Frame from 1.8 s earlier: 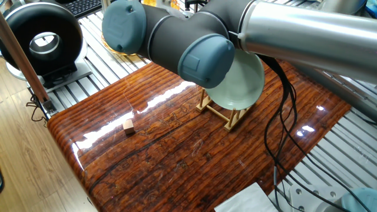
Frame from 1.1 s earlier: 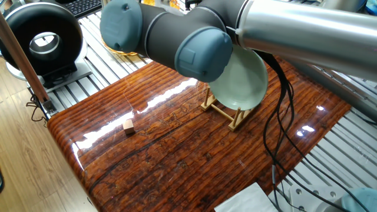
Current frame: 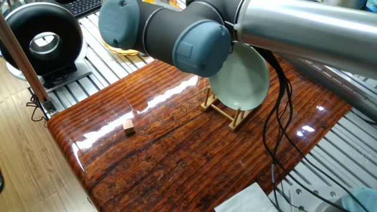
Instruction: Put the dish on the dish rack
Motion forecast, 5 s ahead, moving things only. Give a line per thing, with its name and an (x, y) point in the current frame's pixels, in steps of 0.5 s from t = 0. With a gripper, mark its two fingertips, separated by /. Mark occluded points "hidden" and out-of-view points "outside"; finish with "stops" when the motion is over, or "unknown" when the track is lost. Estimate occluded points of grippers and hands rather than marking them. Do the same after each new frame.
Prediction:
pale green dish: (239, 76) (236, 75) (233, 73) (234, 72) (238, 71) (238, 73) (233, 74) stops
gripper: (230, 42)/(230, 42) (225, 39)/(225, 39) (221, 38)/(221, 37) (217, 36)/(217, 36) (224, 33)/(224, 33) (225, 34)/(225, 33) (220, 37)/(220, 36) (217, 39)/(217, 39) stops

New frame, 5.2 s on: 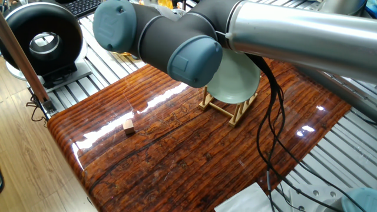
pale green dish: (231, 74) (232, 73) (232, 72) (234, 71) (234, 71) (234, 71) (235, 70) stops
gripper: (216, 38)/(216, 38) (216, 35)/(216, 35) (218, 33)/(218, 33) (220, 30)/(219, 30) (220, 29)/(220, 29) (220, 30)/(220, 30) (220, 31)/(220, 30) (221, 28)/(221, 27) (222, 27)/(222, 27) (223, 28)/(223, 27) (222, 30)/(222, 30)

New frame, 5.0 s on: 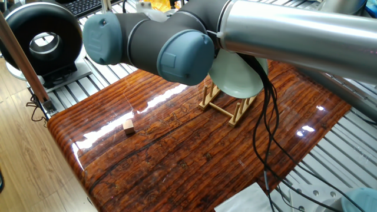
pale green dish: (237, 71) (233, 74) (230, 77) (228, 77) (228, 77) (228, 77) (228, 77) (228, 77) (228, 77) stops
gripper: (222, 30)/(222, 30) (220, 33)/(220, 33) (217, 37)/(217, 37) (215, 39)/(215, 39) (214, 41)/(214, 40) (215, 41)/(214, 40) (214, 44)/(214, 40) (215, 46)/(214, 40) (215, 47)/(215, 40) (216, 49)/(215, 41) (216, 52)/(216, 44)

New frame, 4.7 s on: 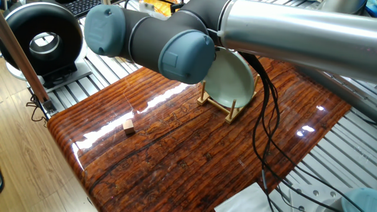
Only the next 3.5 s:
pale green dish: (227, 78) (225, 80) (222, 83) stops
gripper: (216, 49)/(216, 41) (216, 55)/(216, 47) (215, 60)/(215, 50) (214, 64)/(214, 50) (209, 67)/(210, 59) (202, 70)/(202, 70) (194, 71)/(194, 70) (181, 68)/(181, 68)

